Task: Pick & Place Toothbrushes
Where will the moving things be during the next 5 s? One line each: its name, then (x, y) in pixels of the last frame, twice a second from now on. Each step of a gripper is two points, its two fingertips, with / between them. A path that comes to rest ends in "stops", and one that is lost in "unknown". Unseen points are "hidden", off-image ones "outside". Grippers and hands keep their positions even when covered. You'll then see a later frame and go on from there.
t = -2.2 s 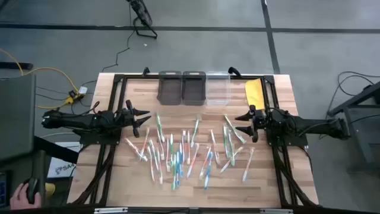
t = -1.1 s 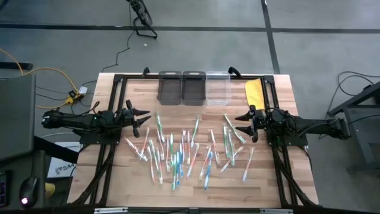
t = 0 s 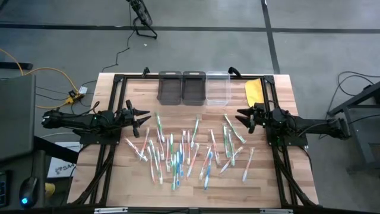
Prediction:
green wrapped toothbrush: (235, 129) (235, 129) (235, 129) (235, 129) (235, 129) (235, 129) (232, 125) (226, 112) (221, 93) (220, 88) (221, 88)
robot's right gripper: (235, 116)/(237, 111) (236, 115)/(239, 111) (233, 118)/(239, 113) (230, 123)/(236, 117) (230, 127)/(236, 122) (231, 126)/(235, 122) (231, 123)/(231, 123) (222, 110)/(223, 110) (217, 90)/(218, 90) (217, 85)/(217, 84) (217, 86)/(218, 86)

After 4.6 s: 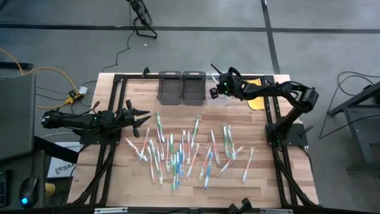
robot's right gripper: (217, 85)/(217, 85) (218, 87)/(218, 86) (216, 87)/(221, 84) (228, 87)/(233, 84) (215, 86)/(219, 83) (212, 87)/(215, 84) (212, 87)/(215, 85) (214, 86)/(215, 86) (219, 87)/(219, 86) (221, 90)/(226, 87) (232, 112)/(237, 109)

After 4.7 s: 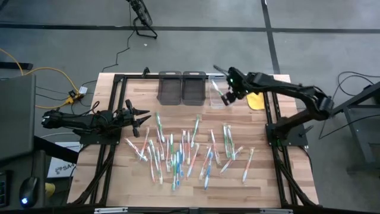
red wrapped toothbrush: (232, 160) (231, 160) (230, 160) (230, 160) (230, 160) (230, 160) (230, 160) (230, 160) (230, 160) (230, 160) (239, 154)
robot's right gripper: (228, 99)/(234, 96) (233, 122)/(238, 119) (230, 134)/(236, 131) (230, 136)/(235, 133) (225, 136)/(230, 133) (227, 136)/(232, 133) (231, 136)/(236, 133) (224, 137)/(229, 133) (226, 133)/(231, 130) stops

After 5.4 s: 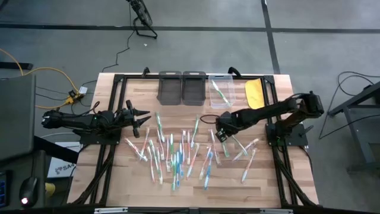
green wrapped toothbrush: (236, 140) (226, 105) (221, 87) (221, 89) stops
robot's right gripper: (226, 130)/(227, 130) (215, 95)/(216, 95) (214, 77)/(214, 77) (215, 81)/(215, 81) (217, 84)/(220, 82) (224, 97)/(227, 95) (236, 126)/(237, 122) (242, 138)/(244, 135) (246, 151)/(245, 146) (245, 153)/(243, 147) (243, 152)/(243, 150)

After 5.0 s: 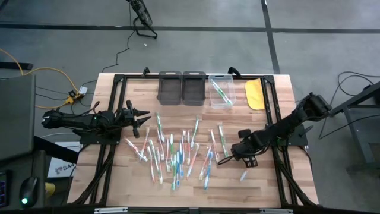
red wrapped toothbrush: hidden (227, 152) (218, 129) (208, 107) (199, 87) (194, 79) (194, 84) (197, 86) (196, 87) (196, 88) (195, 90)
robot's left gripper: (150, 113)/(151, 117) (151, 114)/(152, 118) (155, 113)/(156, 116) (162, 115)/(163, 119) (164, 106)/(165, 110) (161, 106)/(162, 110) (160, 110)/(161, 114) (160, 110)/(161, 114) (160, 110)/(161, 114) (160, 110)/(161, 114) (155, 105)/(156, 110)
robot's right gripper: (243, 152)/(243, 150) (239, 153)/(240, 152) (213, 129)/(214, 128) (193, 105)/(194, 105) (194, 80)/(194, 80) (193, 77)/(193, 77) (193, 82)/(194, 81) (196, 84)/(196, 84) (197, 84)/(197, 84) (195, 85)/(198, 83) (213, 98)/(217, 95)

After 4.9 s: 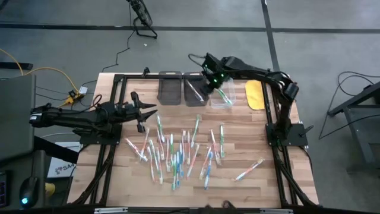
red wrapped toothbrush: (249, 169) (249, 169) (249, 169) (249, 169) hidden hidden (229, 156) (220, 133) (206, 103) (195, 83) (197, 84)
robot's right gripper: (206, 93)/(210, 90) (233, 127)/(236, 122) (246, 154)/(247, 148) (249, 169)/(247, 163) (250, 175)/(249, 169) (248, 169)/(248, 166) (240, 168)/(240, 167) (215, 134)/(215, 134) (200, 96)/(200, 95) (193, 82)/(193, 82) (196, 84)/(196, 84)

